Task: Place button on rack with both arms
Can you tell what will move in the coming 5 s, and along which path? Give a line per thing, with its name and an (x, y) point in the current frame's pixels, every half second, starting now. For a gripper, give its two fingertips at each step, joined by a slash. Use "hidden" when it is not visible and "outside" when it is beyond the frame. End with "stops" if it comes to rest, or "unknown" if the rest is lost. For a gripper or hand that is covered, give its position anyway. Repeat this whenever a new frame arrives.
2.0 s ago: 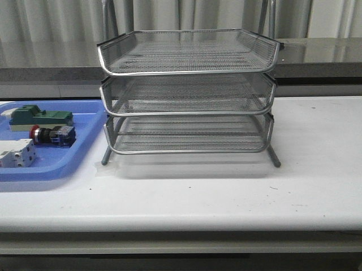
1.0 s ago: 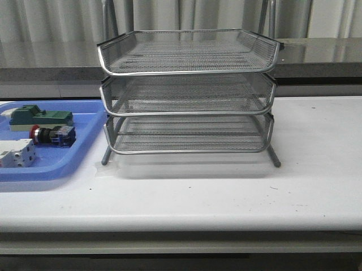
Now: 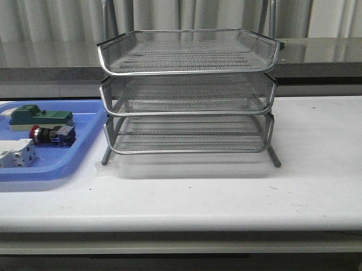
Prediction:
silver wire mesh tray: (188, 94) (188, 94) (188, 94) (188, 94) (188, 94) (187, 95) (186, 113) (187, 121) (187, 123) stops
robot's right gripper: outside outside (319, 79)/(344, 104) (268, 89)/(284, 110) (248, 102)/(261, 118) (248, 113)/(254, 120) (264, 153)/(272, 163) (284, 148)/(296, 161) (289, 110)/(326, 139) outside outside

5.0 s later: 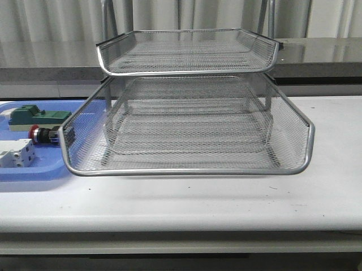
robot's left gripper: outside outside outside outside outside outside outside outside outside (4, 70)/(20, 86) (45, 95)/(52, 111)

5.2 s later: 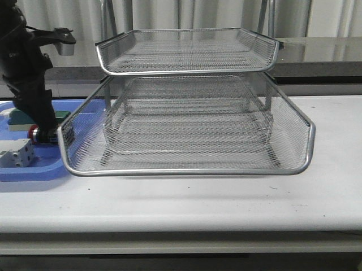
red push button switch: (53, 135) (53, 135) (53, 135) (53, 135) (53, 136) (49, 127) (36, 99) (27, 65) (66, 54) (139, 82) (183, 113)
robot's left gripper: (44, 107)/(49, 124) (47, 125)/(50, 143) (50, 123)/(53, 141) (53, 128)/(57, 147) (56, 133)/(59, 148) (56, 135)/(58, 143) (39, 103)/(40, 110) (25, 59)/(28, 65) (70, 51)/(72, 57) (175, 87)/(180, 97) (192, 110)/(200, 124)

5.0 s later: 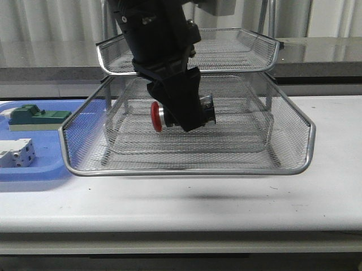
red push button switch: (183, 113) (189, 122) stops
robot's left gripper: (192, 110)/(200, 124) (193, 100)/(206, 119) (131, 36)/(145, 45) outside/(7, 9) outside outside outside outside stops
robot's right gripper: outside outside outside outside outside outside outside outside outside (335, 105)/(335, 105) (264, 190)/(264, 190)

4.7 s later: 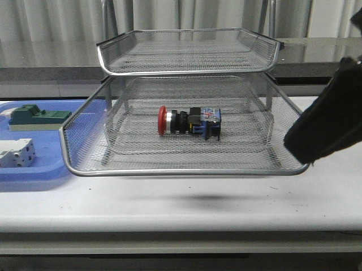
red push button switch: (189, 122) (189, 122) (191, 111) (190, 98) (189, 93) stops
silver wire mesh tray: (187, 125) (187, 125) (188, 115) (188, 103) (187, 98) stops
robot's right gripper: (299, 148)/(299, 148) (249, 206)/(249, 206) (233, 203)/(233, 203) (223, 137)/(223, 137) (219, 136)/(219, 136) (304, 51)/(304, 51) outside outside outside outside outside

